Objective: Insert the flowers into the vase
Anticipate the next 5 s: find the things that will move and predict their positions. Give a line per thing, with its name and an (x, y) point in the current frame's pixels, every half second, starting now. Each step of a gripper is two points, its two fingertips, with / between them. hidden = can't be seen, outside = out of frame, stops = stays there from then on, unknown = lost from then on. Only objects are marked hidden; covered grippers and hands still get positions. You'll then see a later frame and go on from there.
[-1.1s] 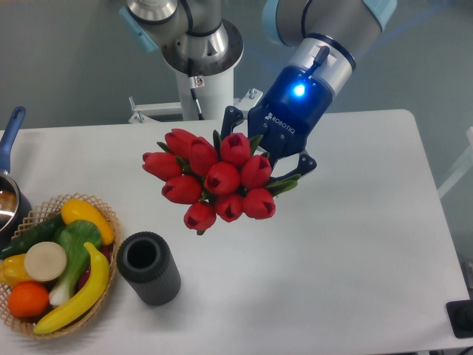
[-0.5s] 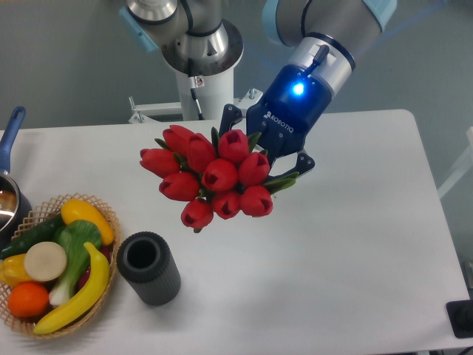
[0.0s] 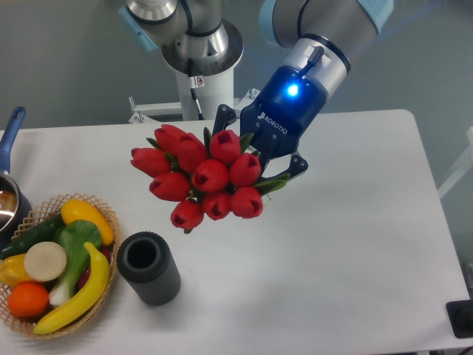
red tulip bouquet: (208, 176) (175, 175) (127, 182) (110, 183) (103, 181) (96, 179) (98, 186) (103, 196) (110, 206) (120, 218) (126, 226)
gripper: (230, 206)/(207, 189) (210, 213)/(188, 194) (147, 228)/(131, 205) (122, 218)/(109, 193) (114, 207)/(104, 183) (103, 220)/(94, 196) (105, 225)/(96, 201) (109, 230)/(100, 207) (116, 241)/(107, 218) (124, 252)/(115, 230) (131, 255)/(122, 233)

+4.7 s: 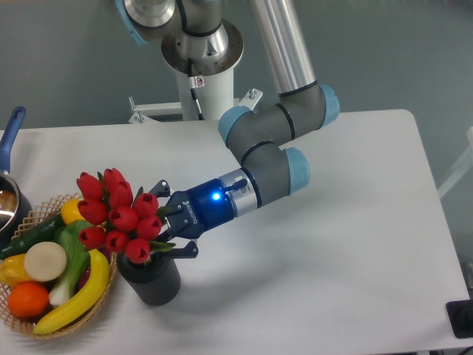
red tulip bouquet: (124, 223) (127, 229) (135, 230) (138, 233) (141, 235) (145, 238) (148, 236) (115, 254) (108, 257) (113, 254) (116, 251)
dark grey ribbed vase: (149, 268) (149, 268) (149, 268) (150, 269) (151, 269) (152, 269) (154, 272) (150, 277) stops
gripper: (129, 253)/(120, 231) (133, 258)/(123, 236) (134, 261)/(124, 238) (137, 264)/(125, 237) (142, 267)/(126, 231) (149, 270)/(128, 225) (155, 268)/(133, 225) (172, 264)/(148, 224) (185, 249)/(159, 213) (239, 229)/(207, 201) (300, 178)/(264, 160)

